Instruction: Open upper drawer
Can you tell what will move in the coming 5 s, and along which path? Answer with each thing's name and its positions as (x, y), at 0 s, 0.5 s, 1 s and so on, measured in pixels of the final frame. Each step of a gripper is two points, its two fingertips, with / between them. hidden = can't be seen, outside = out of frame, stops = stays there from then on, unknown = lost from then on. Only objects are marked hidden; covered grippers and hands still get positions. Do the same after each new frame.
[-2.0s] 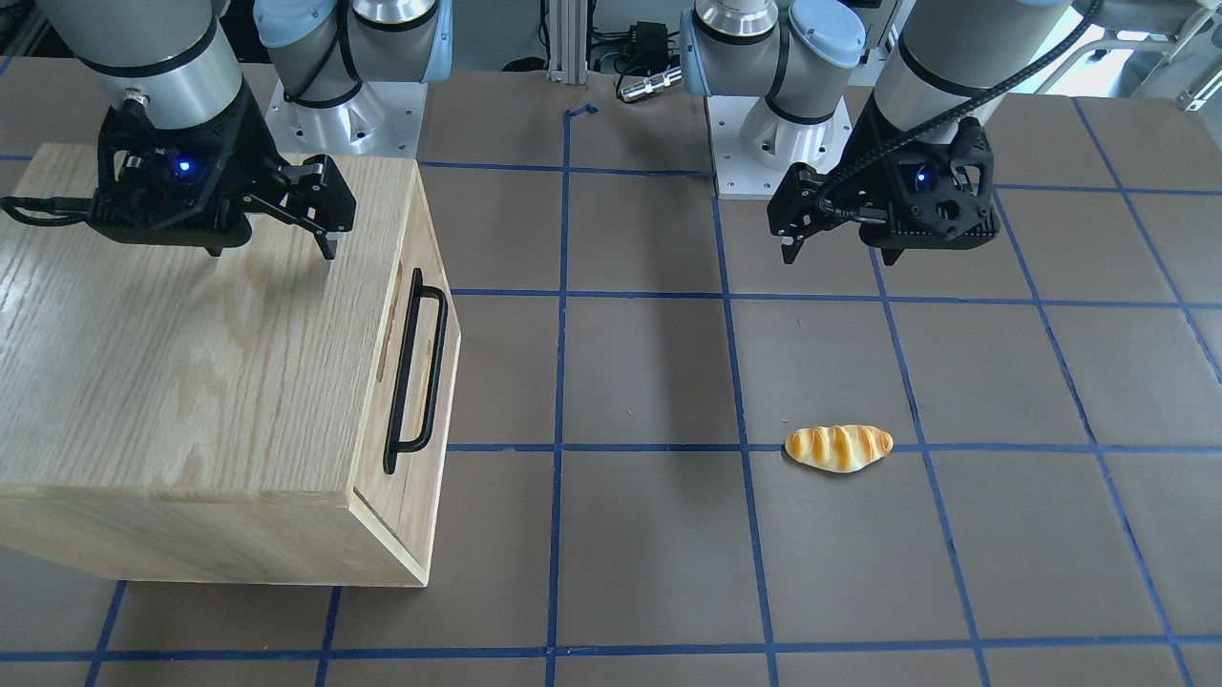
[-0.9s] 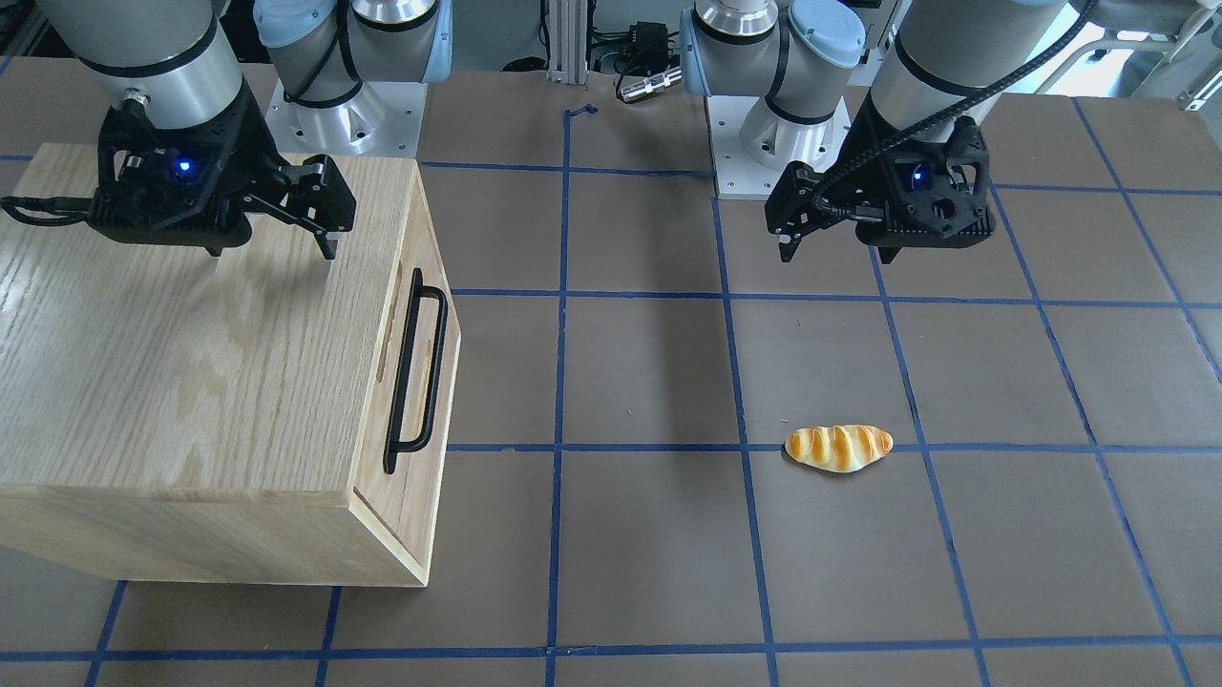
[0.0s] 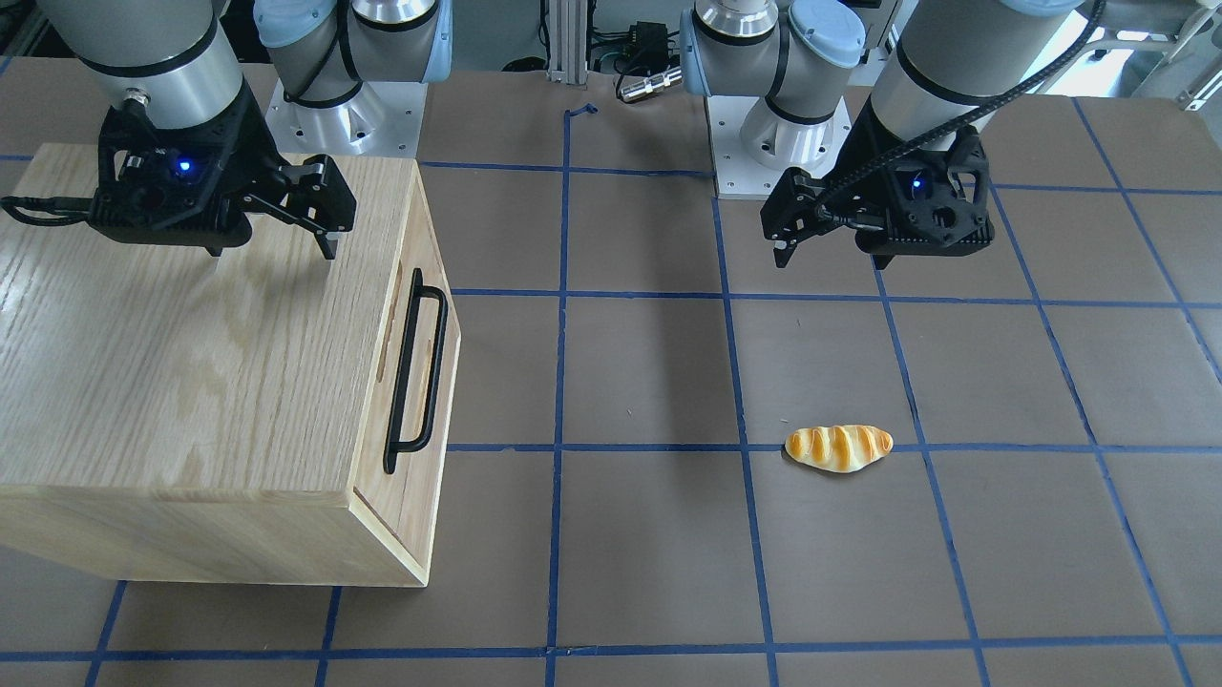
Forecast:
robot's left gripper: (871, 260)/(781, 260) (858, 279)/(768, 278) (806, 295)/(717, 294) (703, 323)/(614, 319) (619, 357)/(530, 352) (548, 367)/(459, 360) (520, 364)/(431, 355) (516, 364)/(427, 352) stops

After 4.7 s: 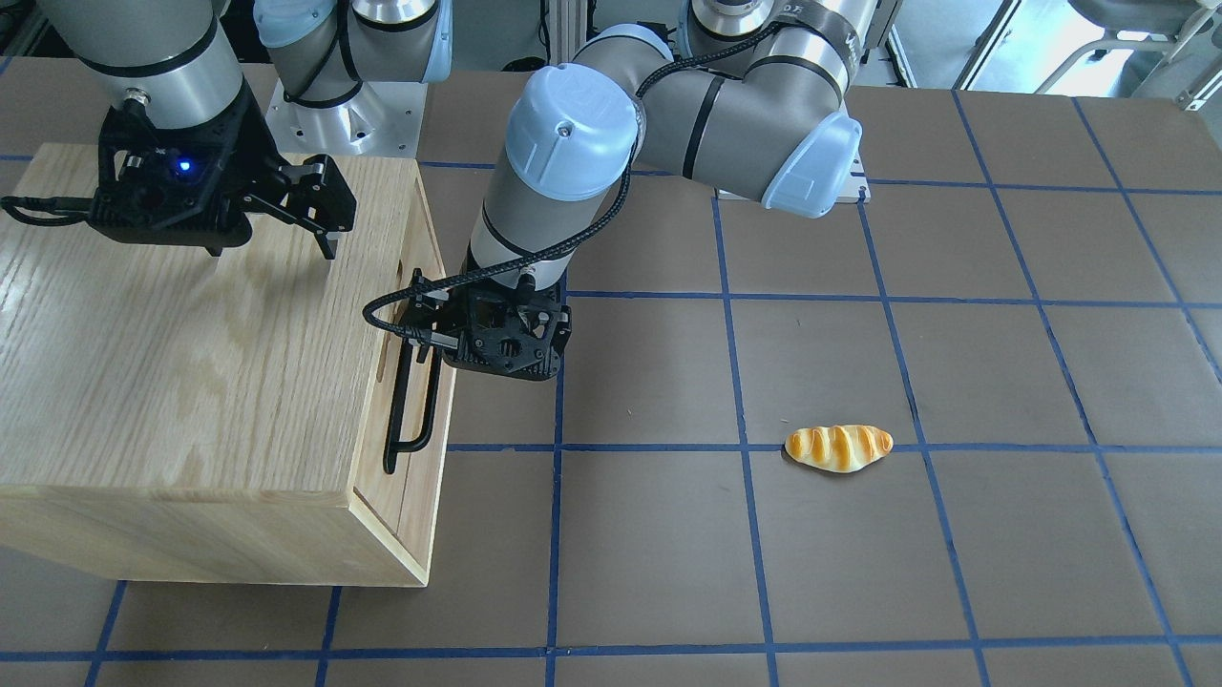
wooden upper drawer with black handle: (212, 349) (212, 349) (214, 349) (219, 349) (230, 349) (246, 349) (266, 350) (293, 351) (311, 351) (324, 351) (326, 351)
robot's left gripper: (512, 370)/(426, 359) (513, 374)/(427, 362) (515, 376)/(430, 362) (523, 378)/(438, 363) (536, 382)/(451, 366) (557, 388)/(471, 372) (581, 393)/(495, 378) (602, 398)/(516, 383) (620, 396)/(533, 380) (644, 399)/(558, 383) (654, 399)/(567, 380)

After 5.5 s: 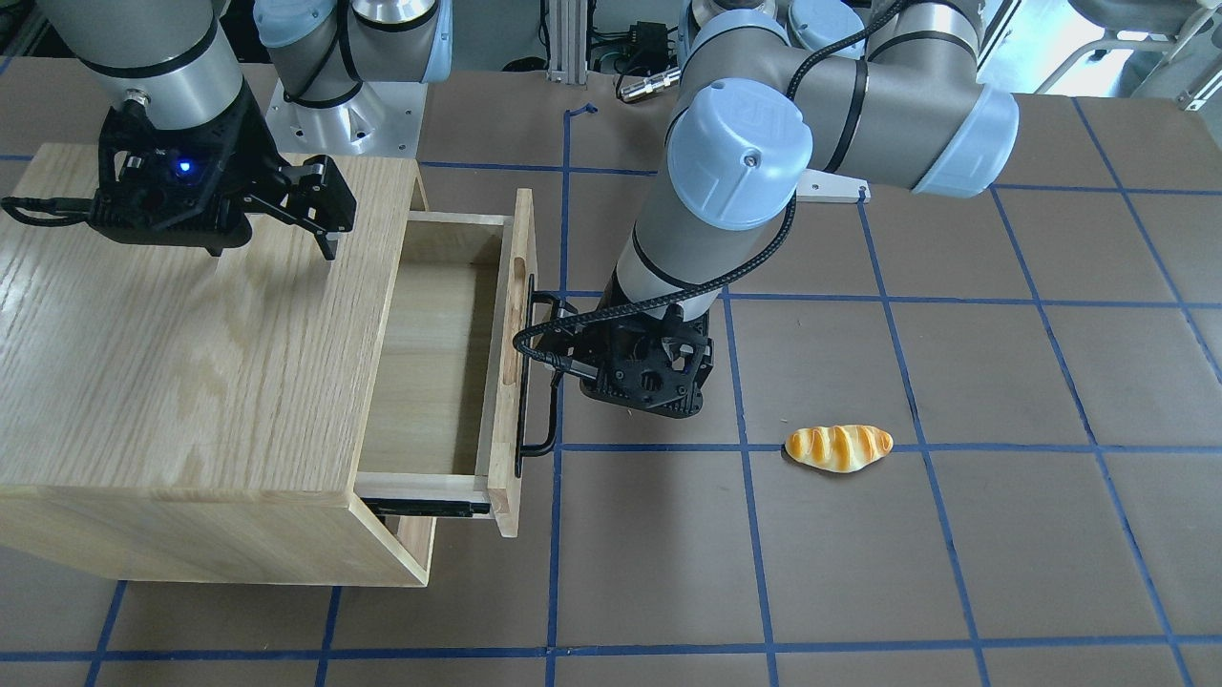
wooden upper drawer with black handle: (328, 351) (327, 351) (325, 351) (331, 352) (342, 352) (354, 353) (363, 353) (372, 353) (381, 353) stops
robot's left gripper: (644, 401)/(559, 382) (636, 401)/(551, 382) (632, 398)/(547, 378) (632, 403)/(548, 383) (650, 408)/(565, 389) (661, 410)/(575, 392) (674, 412)/(587, 395) (682, 412)/(595, 395) (692, 413)/(605, 396) (708, 403)/(619, 386) (731, 352)/(638, 337)

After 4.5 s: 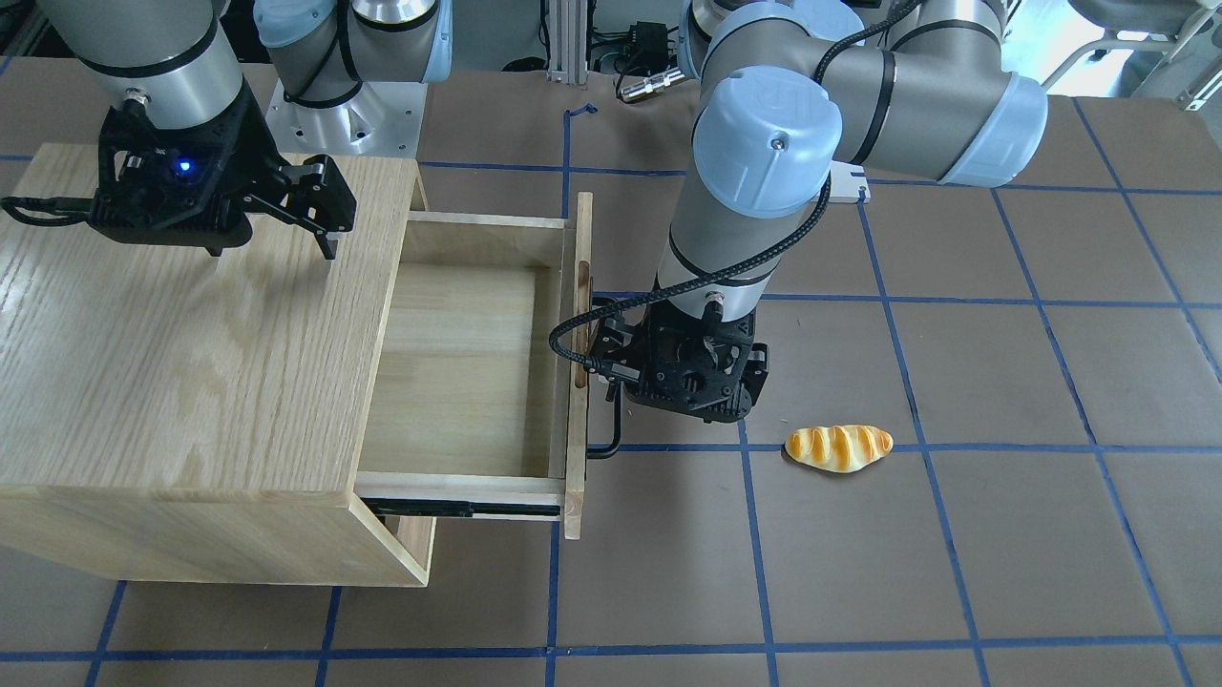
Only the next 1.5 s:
robot's left gripper: (707, 406)/(618, 389) (725, 357)/(632, 342) (861, 297)/(764, 294) (956, 256)/(859, 259)

